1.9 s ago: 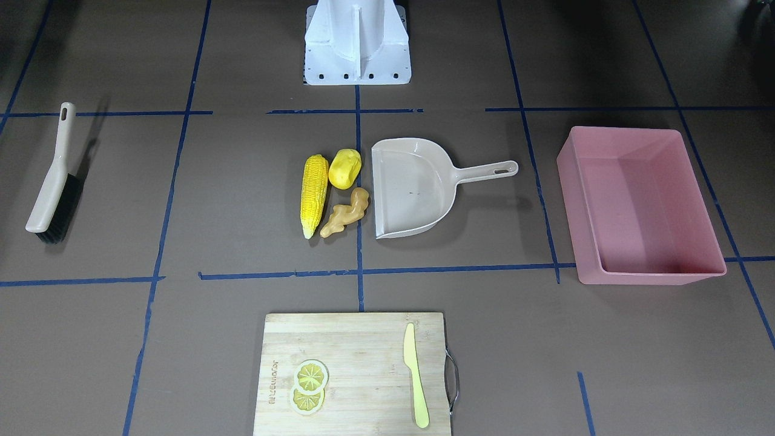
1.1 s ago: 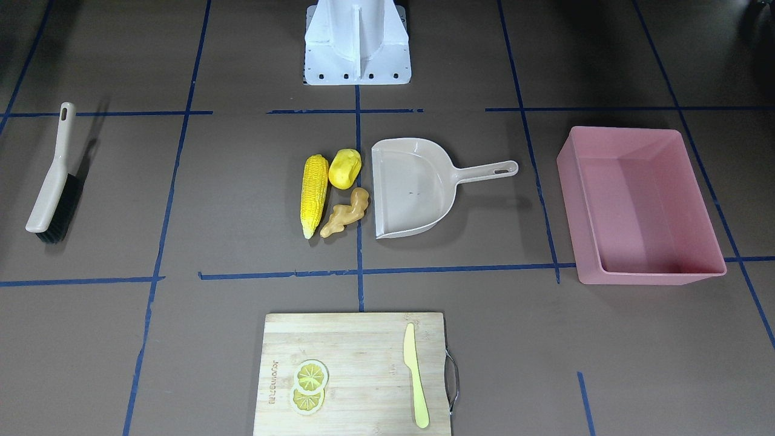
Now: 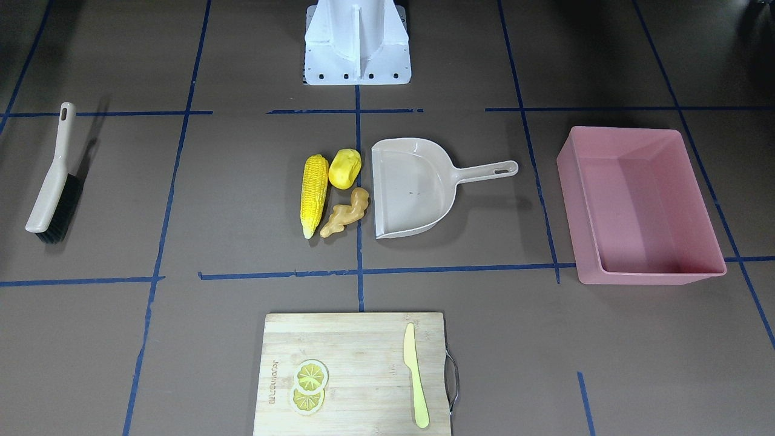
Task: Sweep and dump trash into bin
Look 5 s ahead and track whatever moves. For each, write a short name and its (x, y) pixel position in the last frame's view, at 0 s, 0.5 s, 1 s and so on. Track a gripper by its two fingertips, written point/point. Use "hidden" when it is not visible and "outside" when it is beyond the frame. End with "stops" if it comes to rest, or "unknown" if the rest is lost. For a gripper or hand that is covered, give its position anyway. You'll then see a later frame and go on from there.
robot's left gripper: outside outside/(740, 149) (698, 177)/(646, 145) (589, 169)/(547, 132) (546, 165)/(512, 126) (523, 164)/(497, 123) (520, 168)/(495, 126) (520, 169)/(496, 127) (521, 170)/(497, 128) (524, 173)/(499, 132) (517, 173)/(493, 133)
robot's right gripper: outside outside outside outside outside (34, 156)/outside (80, 153)/(42, 149) (94, 149)/(56, 145) (91, 149)/(52, 144) (87, 150)/(66, 147) (86, 150)/(75, 148)

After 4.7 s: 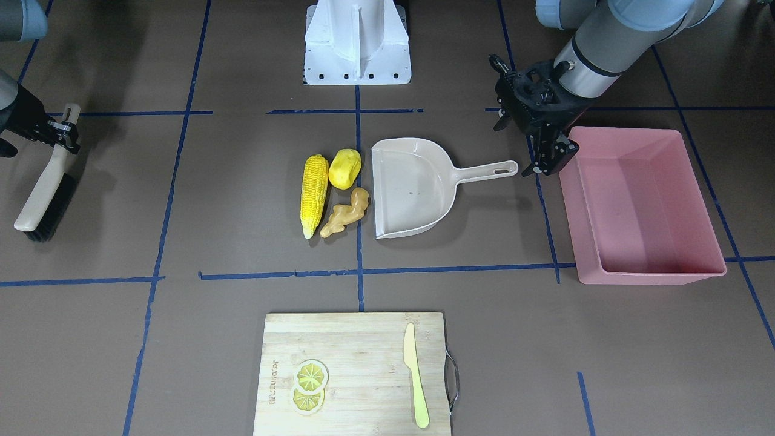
white brush with black bristles: (50, 182) (50, 180) (50, 179) (54, 172) (64, 161) (73, 150) (95, 154) (116, 158) (135, 160) (148, 158) (160, 156)
robot's left gripper: (524, 173)/(499, 132) (510, 175)/(488, 136) (494, 171)/(478, 134) (487, 174)/(477, 137) (494, 188)/(485, 151) (497, 195)/(487, 159) (490, 193)/(482, 157) (485, 195)/(478, 162) (493, 197)/(490, 185) (493, 189)/(490, 177) (491, 183)/(487, 171)
robot's right gripper: (84, 150)/(72, 149) (87, 149)/(76, 148) (85, 148)/(74, 147) (92, 142)/(81, 141) (96, 123)/(85, 122) (107, 114)/(95, 113) (141, 122)/(129, 120) (155, 123)/(143, 121) (163, 122)/(151, 120) (170, 122)/(157, 120) (180, 120)/(167, 118)

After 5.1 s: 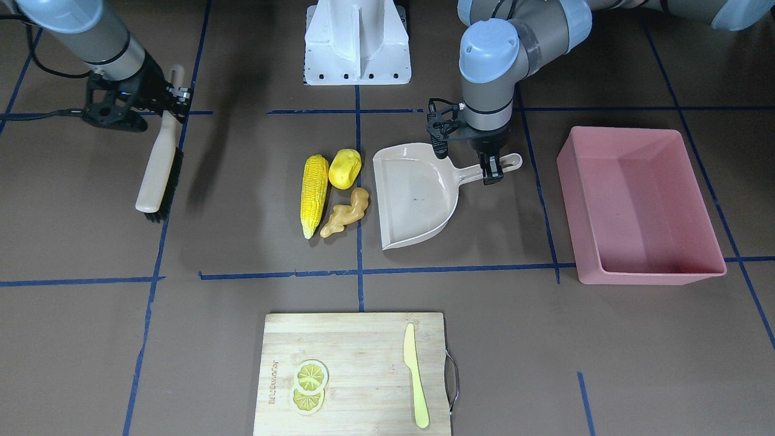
white brush with black bristles: (162, 155) (196, 161) (229, 167) (262, 174) (292, 181) (310, 184) (344, 181) (363, 179) (354, 179) (339, 179) (314, 178)
white dustpan: (427, 191) (425, 189) (422, 186) (420, 184) (420, 184) (420, 184) (419, 185) (416, 186) (410, 188) (406, 190) (403, 192)
yellow corn cob: (314, 195) (314, 195) (314, 195) (314, 195) (315, 195) (329, 196) (366, 193) (387, 191) (382, 189) stops
lumpy yellow toy potato: (345, 168) (345, 168) (345, 168) (345, 168) (346, 168) (356, 167) (394, 169) (416, 171) (410, 173) stops
tan ginger root: (346, 213) (346, 213) (346, 213) (346, 213) (347, 213) (352, 216) (385, 215) (404, 215) (399, 216) stops
robot's left gripper: (490, 183)/(487, 171) (485, 181)/(483, 168) (482, 178)/(479, 166) (483, 180)/(480, 167) (483, 180)/(480, 168) (481, 180)/(479, 167) (480, 181)/(477, 169) (478, 180)/(476, 168) (476, 181)/(473, 169) (464, 196)/(461, 184) (462, 194)/(459, 181)
robot's right gripper: (187, 119)/(174, 117) (229, 118)/(217, 116) (252, 127)/(240, 125) (278, 134)/(267, 133) (308, 140)/(297, 139) (335, 140)/(324, 140) (367, 144)/(355, 143) (383, 139)/(371, 139) (377, 139)/(366, 139) (357, 140)/(345, 140) (339, 136)/(327, 136)

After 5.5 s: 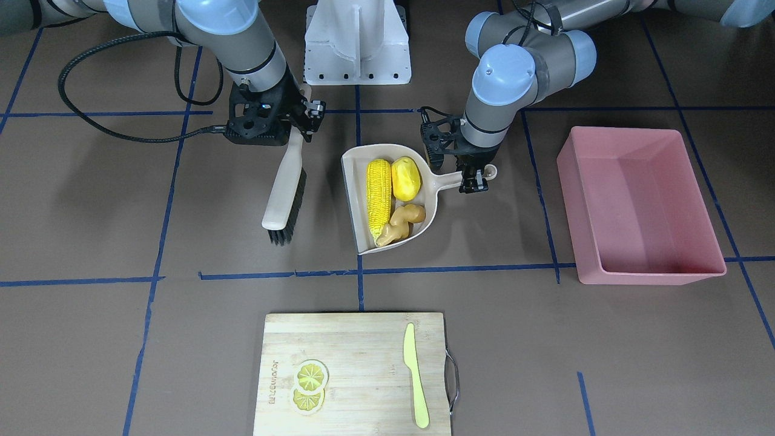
white brush with black bristles: (288, 177) (245, 165) (202, 153) (143, 154) (87, 162) (61, 163) (47, 165) stops
white dustpan: (400, 195) (403, 190) (406, 185) (450, 166) (541, 151) (646, 158) (714, 161) (742, 157) (763, 154) (765, 151) (767, 148)
yellow corn cob: (379, 196) (383, 193) (388, 189) (432, 172) (525, 158) (634, 167) (705, 169) (737, 166) (760, 162) (687, 169) (614, 175)
lumpy yellow toy potato: (406, 178) (412, 172) (417, 166) (461, 146) (548, 127) (645, 130) (710, 130) (741, 129) (764, 127) (733, 143) (703, 158)
tan ginger root: (401, 224) (408, 221) (415, 217) (464, 200) (563, 183) (678, 188) (737, 190) hidden hidden hidden (605, 213)
robot's left gripper: (465, 191)/(461, 178) (461, 191)/(457, 177) (472, 181)/(467, 166) (523, 151)/(514, 137) (607, 116)/(596, 102) (696, 109)/(681, 96) (774, 107)/(755, 98) outside outside outside outside
robot's right gripper: (309, 137)/(296, 136) (275, 132)/(262, 132) (222, 112)/(208, 111) (175, 116)/(161, 116) (104, 121)/(89, 121) (81, 123)/(66, 124) (78, 123)/(63, 123) (79, 129)/(65, 130) stops

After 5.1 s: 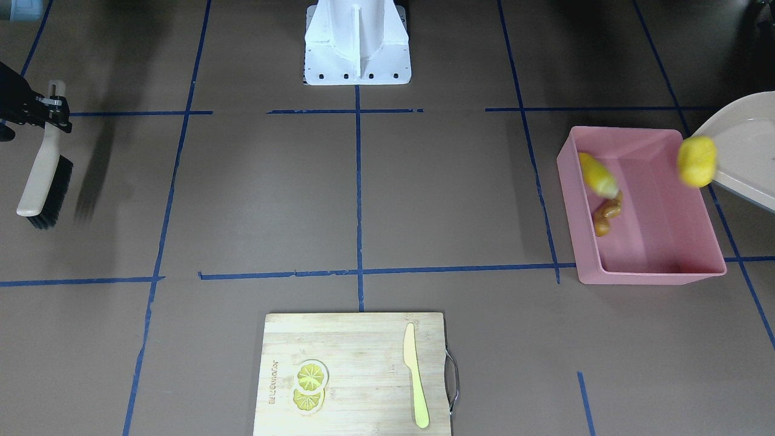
white brush with black bristles: (46, 167) (46, 167) (49, 170) (53, 173) (56, 176) (56, 178) (59, 180) (71, 178) stops
white dustpan: (768, 148) (766, 146) (763, 144) (760, 142) (755, 141) (734, 146) (711, 149) (678, 143) (592, 153) (494, 166) (447, 177)
yellow corn cob: (598, 177) (589, 187) stops
lumpy yellow toy potato: (696, 161) (629, 215) (624, 217) (626, 213) stops
tan ginger root: (605, 213) (605, 237) stops
robot's left gripper: outside outside outside outside outside outside outside (751, 88)/(728, 79) (647, 97)/(633, 85) (551, 142)/(544, 128) (524, 196)/(519, 182)
robot's right gripper: (76, 129)/(64, 129) (75, 130)/(63, 131) (73, 131)/(60, 131) (80, 132)/(68, 132) (82, 140)/(71, 140) (83, 141)/(71, 141) (86, 141)/(67, 141) (91, 140)/(52, 140) (61, 142)/(18, 142) (31, 148)/outside (19, 154)/outside

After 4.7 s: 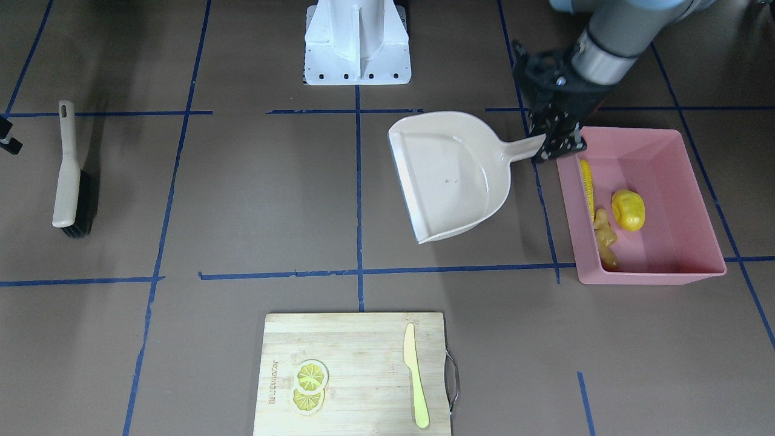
white dustpan: (458, 171) (441, 181) (425, 190) (426, 193) (427, 196) stops
robot's left gripper: (534, 167)/(528, 153) (512, 197)/(508, 183) (488, 196)/(487, 183) (486, 197)/(484, 185) (490, 201)/(488, 188) (493, 199)/(489, 180) (504, 182)/(492, 146) (577, 167)/(551, 132) (625, 165)/(592, 132) (717, 181)/(662, 163) outside/(736, 174)
robot's right gripper: (25, 151)/outside (20, 155)/outside (19, 155)/outside (11, 156)/outside (6, 157)/outside (6, 158)/outside (1, 157)/outside outside outside outside outside

